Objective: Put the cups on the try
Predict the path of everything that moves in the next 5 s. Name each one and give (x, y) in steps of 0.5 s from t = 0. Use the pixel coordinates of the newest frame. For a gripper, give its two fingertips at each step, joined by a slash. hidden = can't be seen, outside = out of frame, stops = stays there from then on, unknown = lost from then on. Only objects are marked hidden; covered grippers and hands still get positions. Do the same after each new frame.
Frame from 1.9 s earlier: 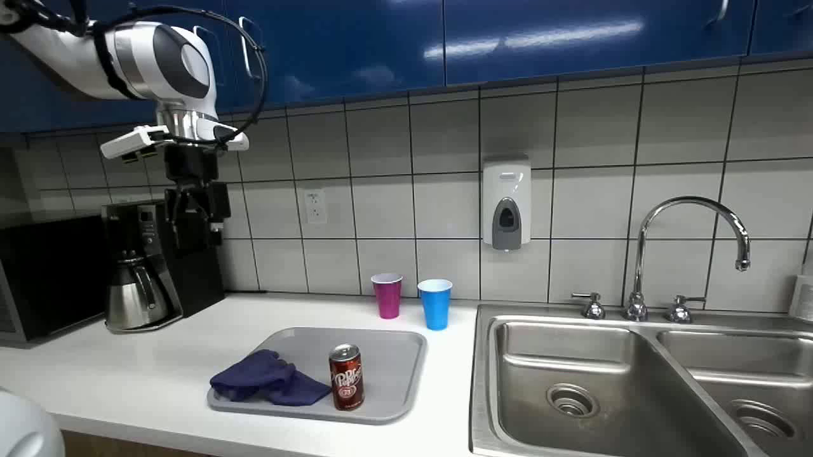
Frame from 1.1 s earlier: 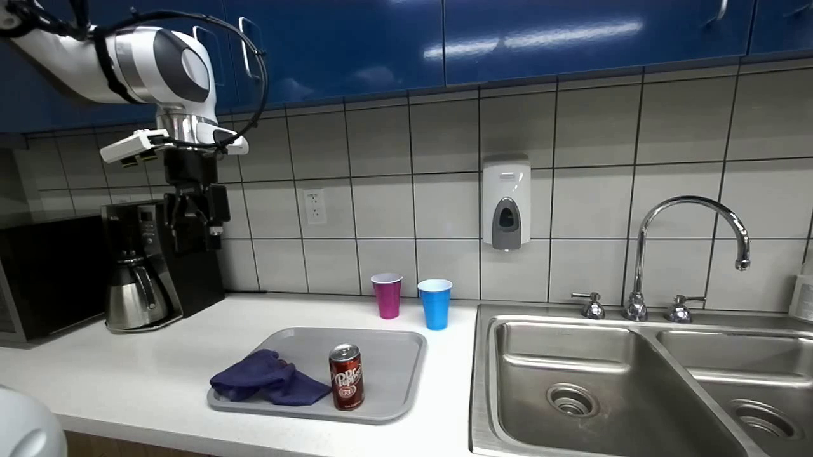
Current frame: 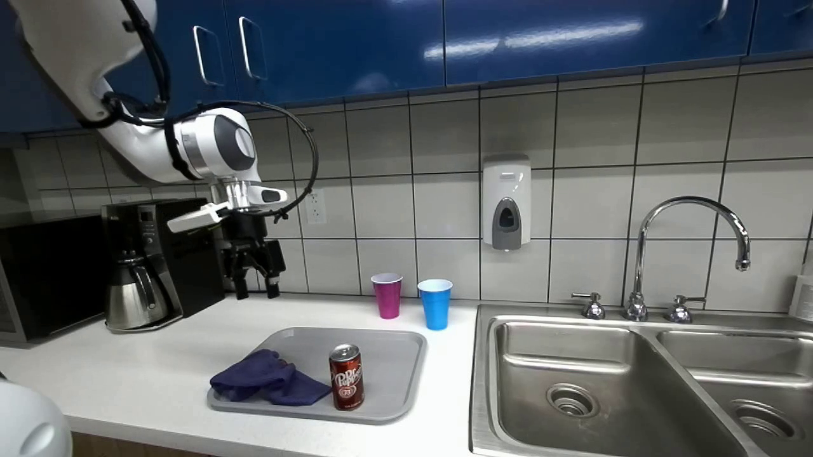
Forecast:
gripper: (273, 296)/(242, 298) (318, 301)/(290, 302) (342, 297)/(317, 295) (359, 283)/(337, 279) (373, 275)/(353, 270) (384, 279)/(364, 273) (390, 278)/(371, 272) (397, 278)/(379, 272) (399, 285)/(382, 278) (399, 300)/(382, 293) (396, 303)/(385, 299)

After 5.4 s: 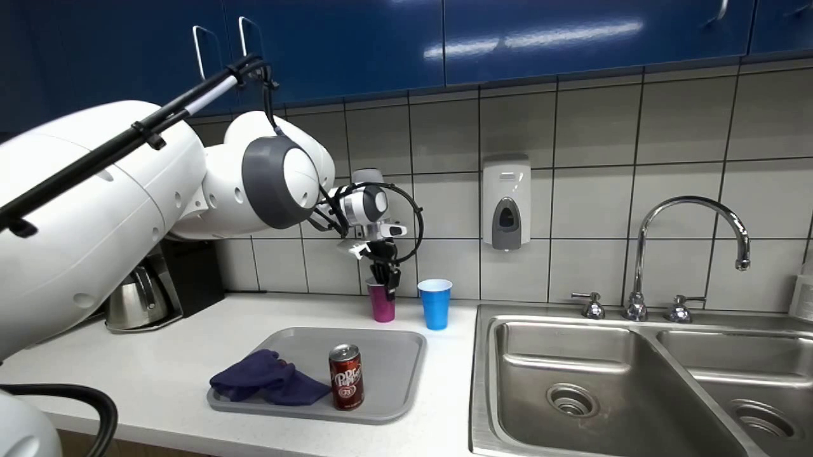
magenta plastic cup: (382, 300) (382, 298) (379, 281) (368, 285) (354, 294) (338, 308) (322, 322) (314, 329) stops
gripper: (392, 301)/(389, 300) (391, 297)/(390, 297) (388, 280)/(387, 280) (379, 274)/(378, 274) (364, 292)/(363, 292) (339, 306)/(338, 306) (329, 319)/(328, 319) (326, 324)/(325, 324) (326, 325)/(324, 325) (334, 326)/(317, 323) (339, 316)/(311, 311)

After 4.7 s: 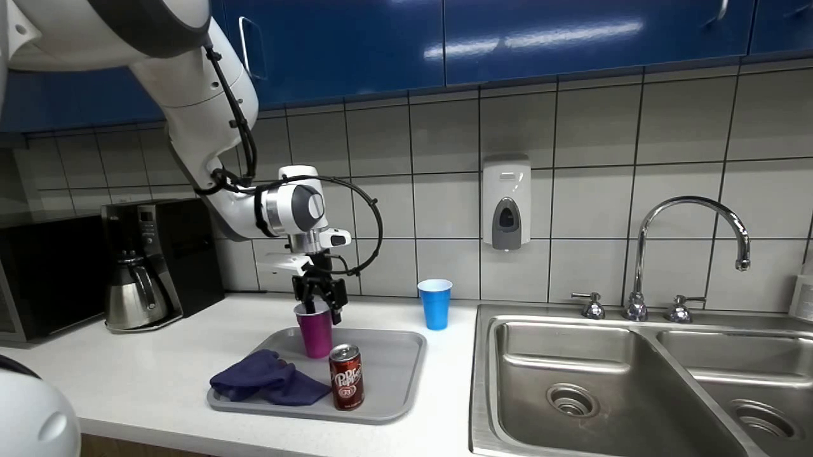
gripper: (337, 323)/(313, 319) (340, 308)/(312, 304) (346, 293)/(319, 288) (377, 282)/(351, 277) (412, 281)/(388, 276) (432, 282)/(411, 277) (442, 285)/(424, 279) (447, 290)/(431, 283) (449, 296)/(433, 289) (452, 305)/(436, 297) (450, 308)/(440, 303)

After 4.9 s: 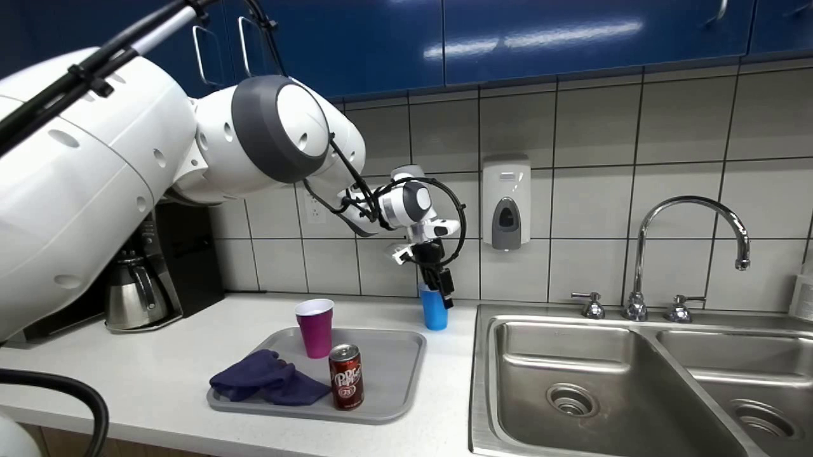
blue plastic cup: (434, 303) (435, 307) (434, 307) (428, 303) (416, 297) (400, 307) (384, 315) (377, 317) (371, 320) stops
gripper: (451, 308)/(438, 302) (446, 308)/(443, 306) (445, 305)/(444, 304) (436, 297)/(435, 297) (426, 291)/(425, 291) (413, 299)/(412, 298) (394, 309)/(392, 308) (385, 311)/(384, 311) (384, 313)/(382, 312) (382, 317)/(381, 316) (381, 321)/(380, 320)

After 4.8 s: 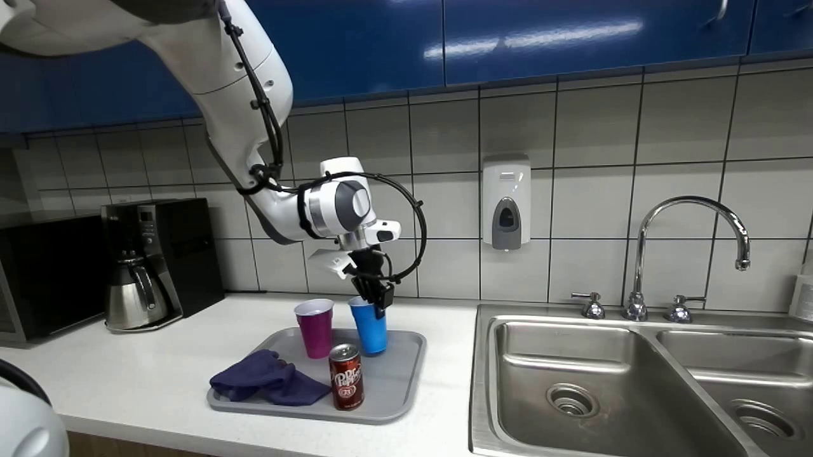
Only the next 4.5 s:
gripper: (382, 318)/(380, 318) (381, 323)/(379, 323) (385, 325)/(375, 322) (391, 324)/(368, 315) (390, 311)/(366, 302) (387, 297)/(363, 289) (365, 299)/(339, 291) (334, 299)/(306, 294) stops

